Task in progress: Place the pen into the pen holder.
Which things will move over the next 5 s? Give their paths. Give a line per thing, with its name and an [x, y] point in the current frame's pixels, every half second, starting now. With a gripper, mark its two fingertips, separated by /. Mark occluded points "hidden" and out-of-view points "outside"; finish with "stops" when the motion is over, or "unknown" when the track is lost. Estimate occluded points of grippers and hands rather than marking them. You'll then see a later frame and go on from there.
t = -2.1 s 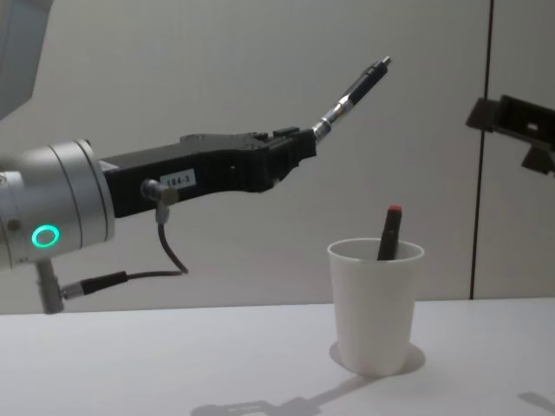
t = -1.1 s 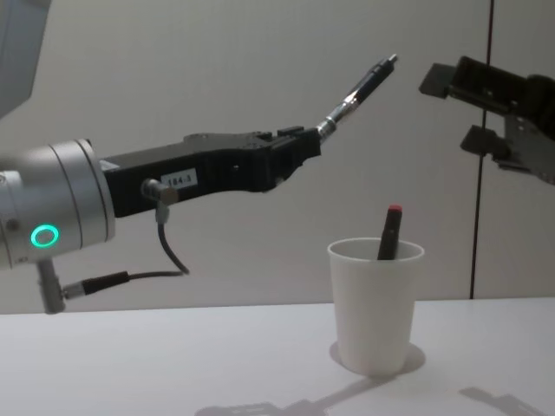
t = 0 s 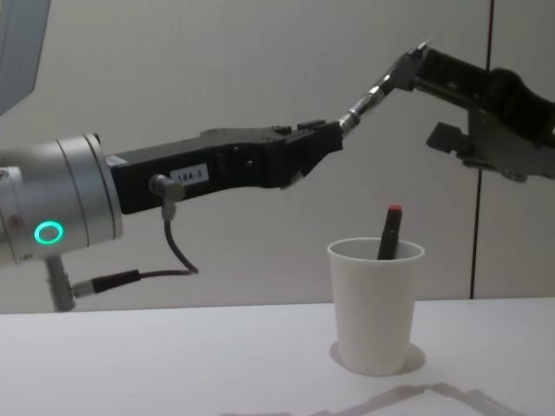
black and silver pen: [355, 115] [356, 115] [356, 115] [356, 115] [356, 115] [356, 115] [358, 116] [364, 120] [364, 120] [365, 120] [380, 115]
left gripper: [336, 137]/[320, 132] [338, 136]/[322, 131] [339, 136]/[323, 131] [339, 136]/[323, 131] [339, 136]/[323, 131] [339, 137]/[323, 131] [340, 137]/[323, 132] [350, 136]/[317, 131] [366, 138]/[305, 129] [371, 140]/[299, 129] [371, 140]/[299, 129]
right gripper: [395, 72]/[435, 136] [376, 75]/[415, 139] [362, 67]/[398, 132] [357, 55]/[390, 125] [356, 53]/[385, 114] [363, 64]/[380, 100] [369, 74]/[377, 89] [370, 75]/[378, 90] [370, 75]/[378, 90] [371, 75]/[379, 90] [384, 73]/[391, 86]

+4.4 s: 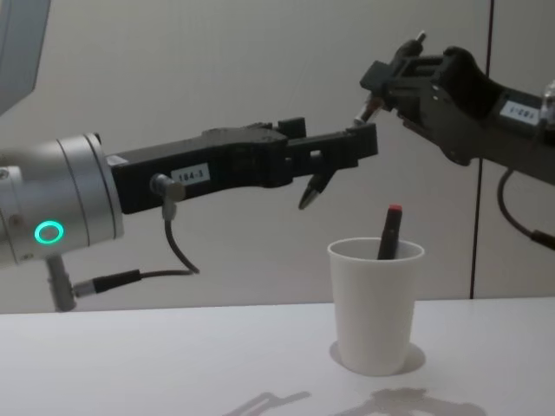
black and silver pen: [362, 120] [377, 116] [392, 112] [399, 114] [378, 143] [372, 162] [375, 176] [378, 209] [385, 266] [388, 289] [388, 289]
right gripper: [369, 75]/[376, 91] [381, 73]/[389, 87] [394, 71]/[401, 83] [398, 76]/[405, 85] [371, 112]/[380, 113] [366, 138]/[376, 136] [369, 155]/[380, 151] [369, 180]/[382, 179] [356, 190]/[394, 188] [358, 169]/[405, 175] [377, 132]/[427, 149]

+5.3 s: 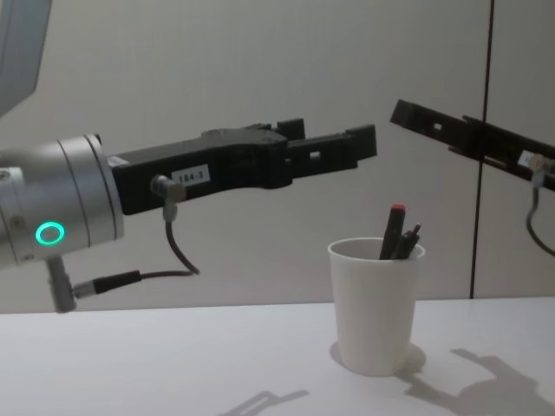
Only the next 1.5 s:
left gripper: [370, 140]/[297, 130] [349, 172]/[275, 156] [321, 191]/[243, 169] [292, 210]/[211, 181]
right gripper: [397, 113]/[449, 135] [427, 171]/[496, 177] [449, 196]/[521, 194] [471, 222]/[545, 211]

